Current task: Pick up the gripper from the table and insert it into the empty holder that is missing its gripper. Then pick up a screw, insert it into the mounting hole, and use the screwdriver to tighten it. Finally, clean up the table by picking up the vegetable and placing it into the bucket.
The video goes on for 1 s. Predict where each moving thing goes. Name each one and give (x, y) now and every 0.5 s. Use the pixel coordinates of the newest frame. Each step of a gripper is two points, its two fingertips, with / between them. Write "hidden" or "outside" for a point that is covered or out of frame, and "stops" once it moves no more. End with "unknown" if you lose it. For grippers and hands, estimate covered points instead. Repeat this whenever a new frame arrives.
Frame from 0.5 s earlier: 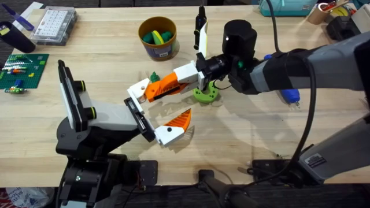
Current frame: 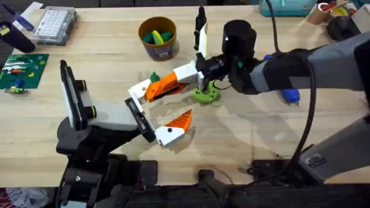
right gripper: (152, 97)/(154, 99) (146, 98)/(149, 101) (143, 97)/(146, 99)

